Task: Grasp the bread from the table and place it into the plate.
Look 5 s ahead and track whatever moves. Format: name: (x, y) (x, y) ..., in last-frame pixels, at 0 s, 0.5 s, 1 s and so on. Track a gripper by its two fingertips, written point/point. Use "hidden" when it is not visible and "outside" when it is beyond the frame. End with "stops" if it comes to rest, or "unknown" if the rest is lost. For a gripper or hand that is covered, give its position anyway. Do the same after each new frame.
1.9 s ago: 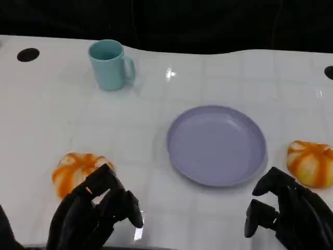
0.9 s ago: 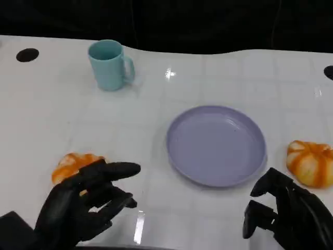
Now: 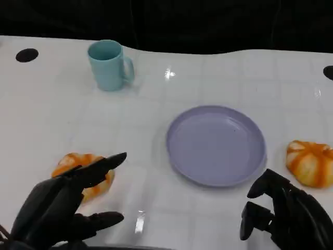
orange-striped bread roll: (83, 178) (83, 178) (83, 178) (83, 178) (83, 178) (83, 178) (85, 176) (86, 174) (86, 170) (88, 162) (97, 151)
left gripper: (123, 217)/(126, 154) (108, 214)/(113, 147) (93, 211)/(99, 140) (90, 207)/(99, 143) (86, 204)/(98, 146) (83, 199)/(97, 152) (83, 193)/(97, 154) (82, 189)/(98, 155) (80, 186)/(96, 157) (83, 180)/(97, 155) (91, 169)/(106, 144)

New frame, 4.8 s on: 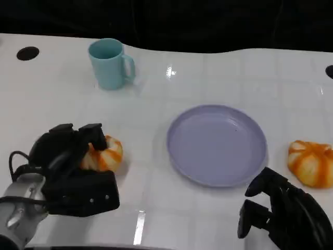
orange-striped bread roll: (93, 156) (103, 144) (120, 137) (138, 129) (152, 124) (167, 122) (182, 126) (186, 125) (207, 137) (207, 143) (207, 149)
left gripper: (87, 174)/(102, 149) (97, 162)/(111, 137) (113, 155)/(128, 130) (130, 148)/(145, 122) (145, 144)/(160, 117) (158, 142)/(174, 115) (173, 146)/(189, 119) (178, 145)/(193, 118) (197, 156)/(214, 129) (202, 154)/(217, 118) (207, 152)/(220, 107)
right gripper: (240, 238)/(246, 195) (240, 238)/(246, 195) (239, 238)/(245, 195) (237, 239)/(243, 195) (234, 241)/(239, 198) (230, 242)/(237, 199) (227, 242)/(233, 198) (227, 242)/(233, 198) (234, 242)/(239, 199) stops

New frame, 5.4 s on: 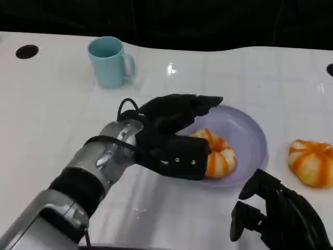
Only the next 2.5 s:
left gripper: (211, 151)/(223, 98) (201, 143)/(211, 105) (183, 162)/(189, 133) (166, 190)/(164, 159) (153, 211)/(143, 176) (143, 227)/(126, 190)

